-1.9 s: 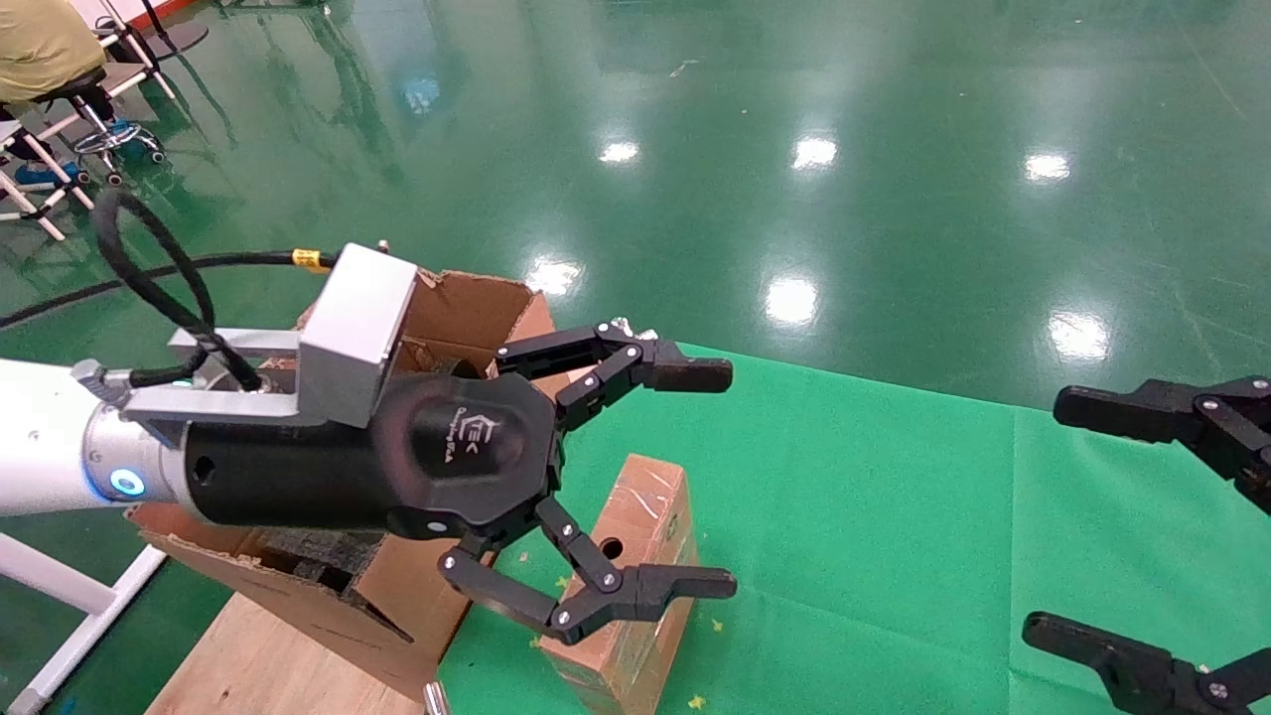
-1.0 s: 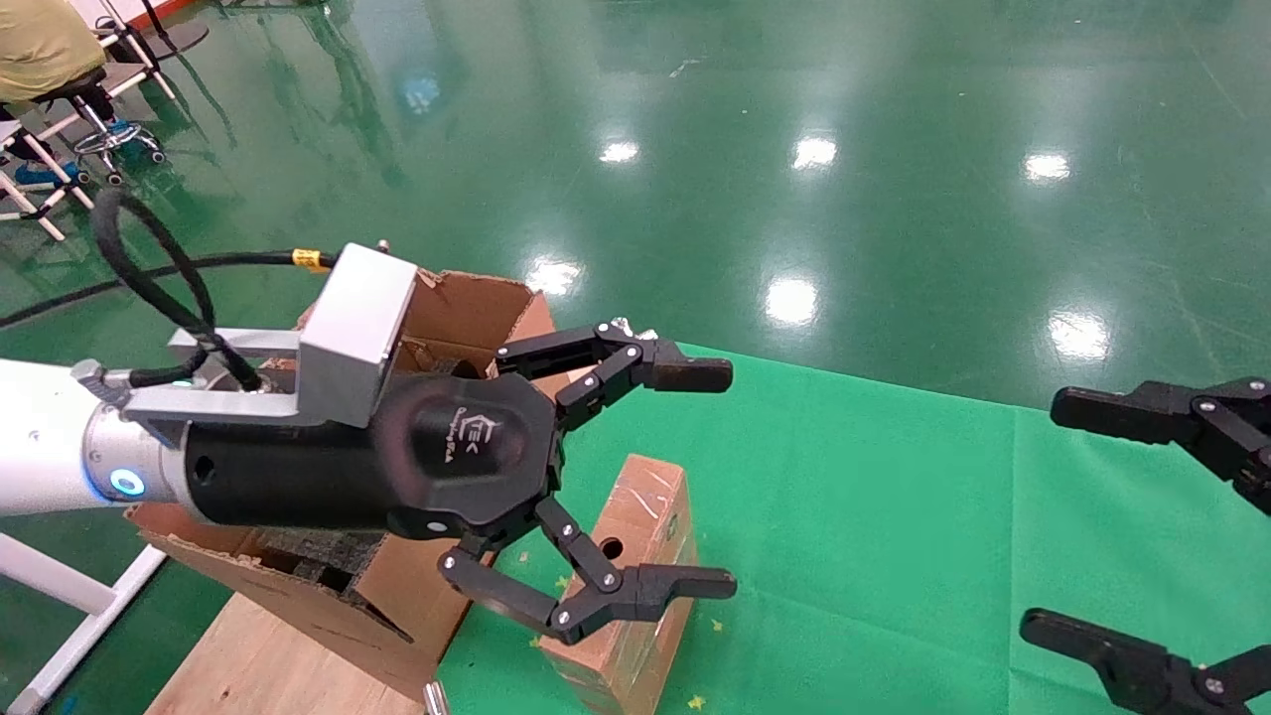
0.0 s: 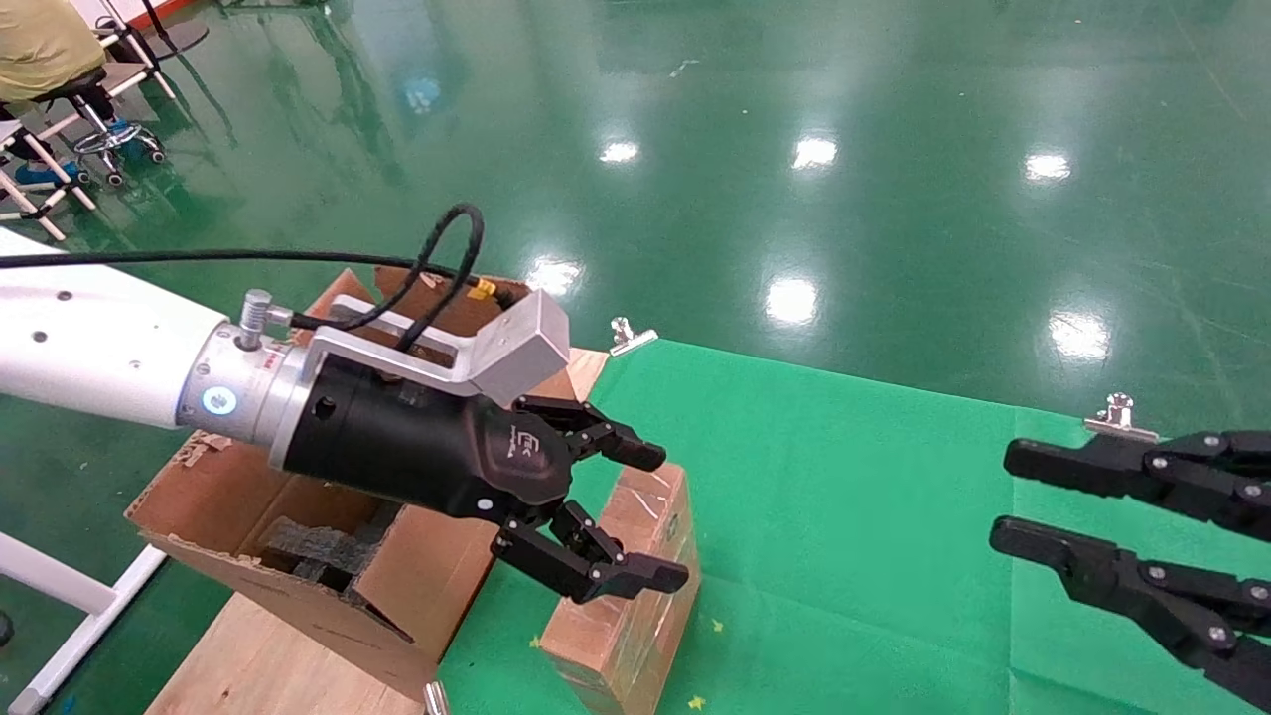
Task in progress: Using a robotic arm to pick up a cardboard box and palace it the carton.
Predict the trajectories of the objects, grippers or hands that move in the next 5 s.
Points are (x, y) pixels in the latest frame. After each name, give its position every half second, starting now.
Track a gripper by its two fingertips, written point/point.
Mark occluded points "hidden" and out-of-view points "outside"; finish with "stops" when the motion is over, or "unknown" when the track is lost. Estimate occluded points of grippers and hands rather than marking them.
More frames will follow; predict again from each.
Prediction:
small taped cardboard box: (622, 592) (622, 592) (622, 592) (622, 592) (622, 592) (622, 593) (599, 572) (487, 443) (375, 314) (277, 227) (246, 302)
robot's left gripper: (679, 603)/(674, 489) (664, 584)/(648, 487) (650, 590)/(615, 513) (656, 628)/(617, 550) (663, 640)/(622, 562) (663, 636)/(626, 567) (659, 625)/(636, 581) (649, 481)/(638, 465) (476, 179)/(464, 169) (278, 220)/(265, 212) (255, 291)/(241, 286)

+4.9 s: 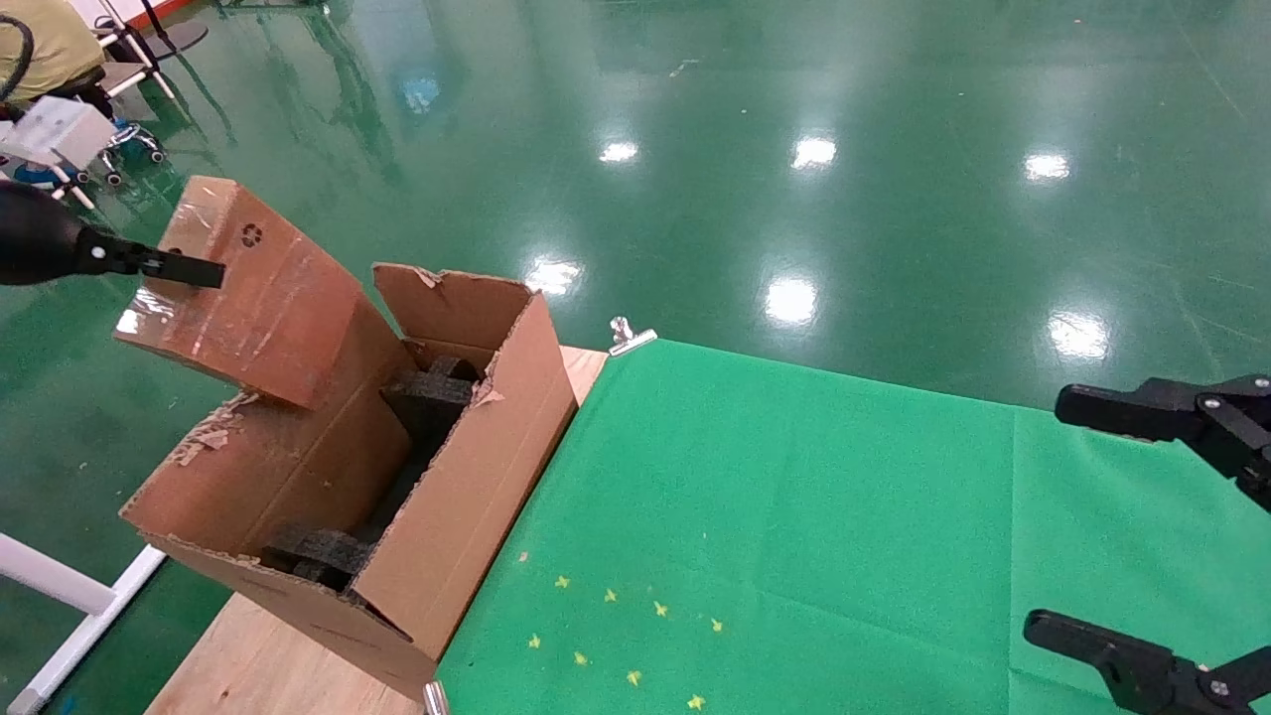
small taped cardboard box: (242, 292) (259, 345) (276, 397) (293, 437) (309, 449) (321, 454) (331, 456) (346, 468) (377, 510) stops
robot's left gripper: (252, 279)/(238, 273) (263, 346)/(251, 340) (270, 394)/(258, 387) (287, 421)/(276, 415) (315, 439)/(304, 432) (334, 452)/(324, 446) (337, 453)/(325, 446) (343, 445)/(318, 431) (386, 365)/(342, 344) (482, 262)/(441, 253) (518, 254)/(482, 246)

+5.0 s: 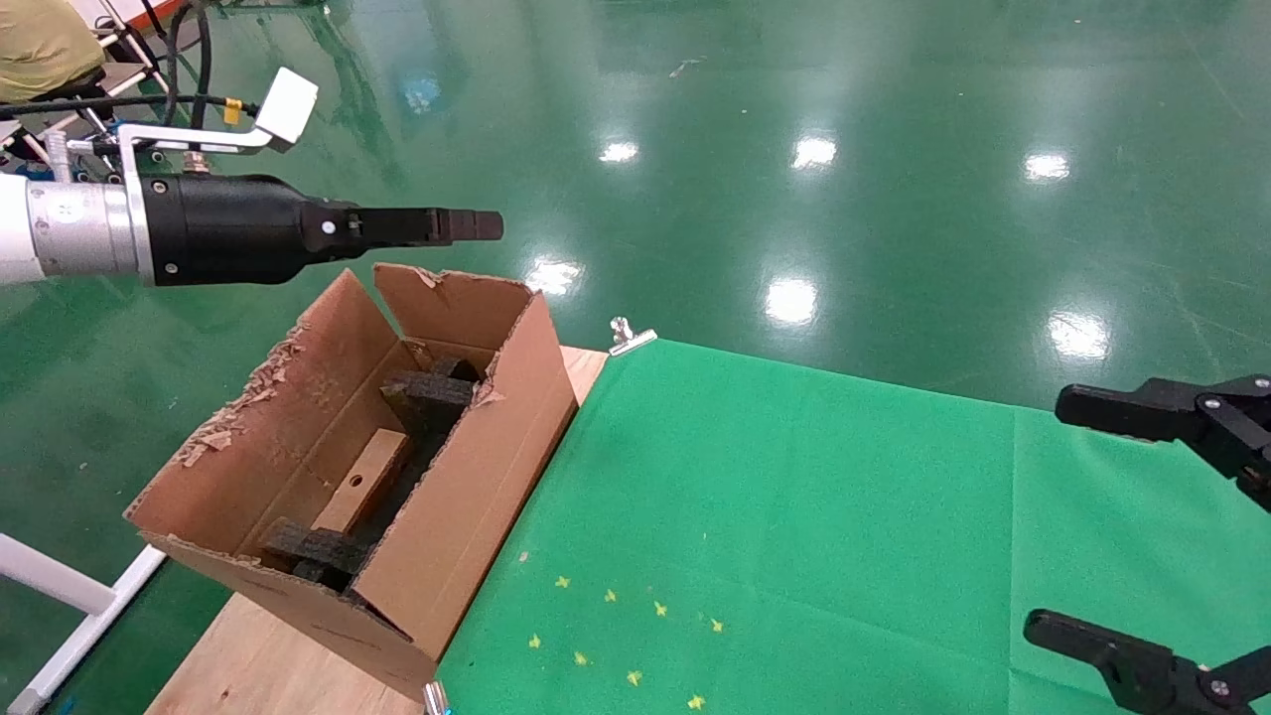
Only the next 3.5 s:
robot's left gripper: (518, 254)/(482, 246) (576, 287)/(544, 257) (637, 346)/(612, 283) (687, 445)/(674, 335) (724, 611)/(729, 431) (730, 660)/(740, 460) (728, 644)/(736, 450) (728, 640)/(735, 448)

